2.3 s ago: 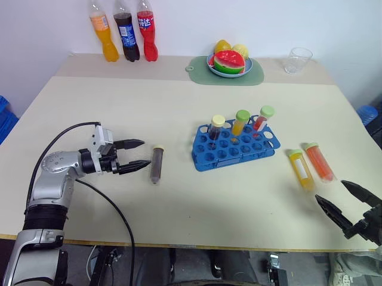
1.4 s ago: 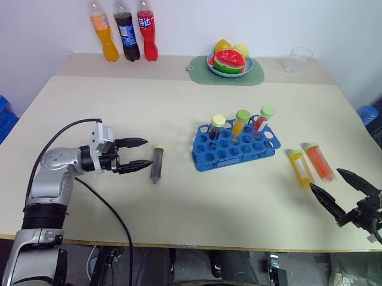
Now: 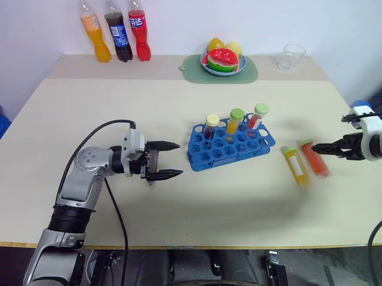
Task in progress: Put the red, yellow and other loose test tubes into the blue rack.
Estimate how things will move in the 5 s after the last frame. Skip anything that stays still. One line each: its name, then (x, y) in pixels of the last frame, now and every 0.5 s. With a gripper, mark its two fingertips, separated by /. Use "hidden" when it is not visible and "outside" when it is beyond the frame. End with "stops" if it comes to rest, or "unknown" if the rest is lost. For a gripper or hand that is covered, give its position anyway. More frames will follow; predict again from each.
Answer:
red test tube with green cap: (315, 159) (317, 151) (318, 141) (320, 130) (307, 120) (289, 123) (272, 125) (272, 129) (272, 133) stops
left gripper: (180, 147)/(183, 172) (179, 148)/(183, 173) (178, 149)/(183, 174) (177, 150)/(183, 175) (179, 146)/(184, 172) (180, 145)/(185, 170) (181, 144)/(185, 169) (181, 144)/(186, 168) (182, 144)/(187, 168) (185, 143)/(190, 167) (191, 145)/(195, 169)
right gripper: (312, 148)/(315, 146) (308, 143)/(314, 141) (309, 137)/(317, 134) (310, 131)/(320, 127) (297, 119)/(311, 117) (281, 120)/(296, 119) (264, 120)/(280, 122) (262, 122)/(283, 123) (260, 125)/(288, 123) (274, 148)/(301, 137) (288, 160)/(312, 154)

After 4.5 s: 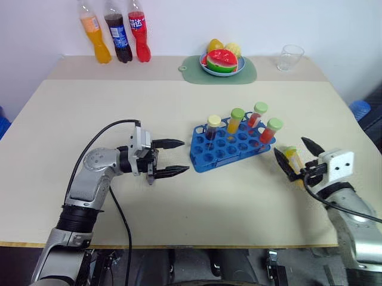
yellow test tube with green cap: (297, 167) (298, 167) (298, 167) (283, 154) (269, 141) (254, 131) (245, 132) (244, 139) stops
left gripper: (185, 143)/(190, 167) (191, 145)/(195, 169) (187, 148)/(192, 173) (188, 147)/(193, 171) (189, 145)/(194, 170) (189, 143)/(194, 168) (188, 142)/(193, 166) (184, 137)/(190, 160) (171, 128)/(181, 144) (157, 131)/(171, 138) (154, 141)/(168, 145)
right gripper: (274, 148)/(301, 137) (288, 160)/(312, 154) (284, 161)/(292, 157) (271, 149)/(284, 144) (258, 137)/(275, 131) (245, 127)/(263, 123) (237, 127)/(253, 125) (230, 136)/(253, 129) (242, 164)/(264, 146) (257, 183)/(270, 158) (256, 189)/(266, 161)

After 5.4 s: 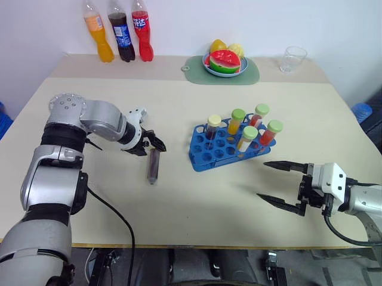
dark test tube with cream cap: (154, 164) (158, 164) (169, 153) (192, 131) (218, 133) (227, 138) (225, 137) (228, 140) stops
left gripper: (152, 149)/(166, 151) (154, 155)/(167, 154) (166, 145)/(176, 145) (195, 118)/(200, 124) (224, 121)/(227, 131) (234, 126)/(237, 136) (232, 125)/(235, 136) (235, 128)/(238, 139) stops
right gripper: (256, 194)/(263, 163) (255, 195)/(264, 165) (255, 193)/(265, 164) (255, 184)/(271, 159) (264, 189)/(285, 168) (271, 196)/(295, 176) (270, 192)/(295, 172) (270, 189)/(294, 169) (269, 187)/(293, 167) stops

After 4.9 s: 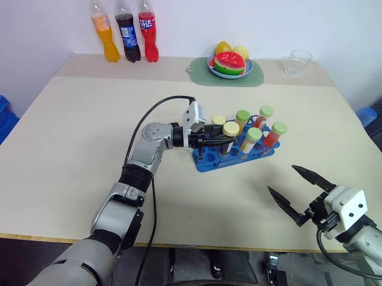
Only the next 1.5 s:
dark test tube with cream cap: (227, 140) (225, 143) (223, 147) (221, 151)
left gripper: (234, 129)/(237, 139) (221, 130)/(225, 144) (204, 132)/(209, 149) (187, 134)/(193, 155)

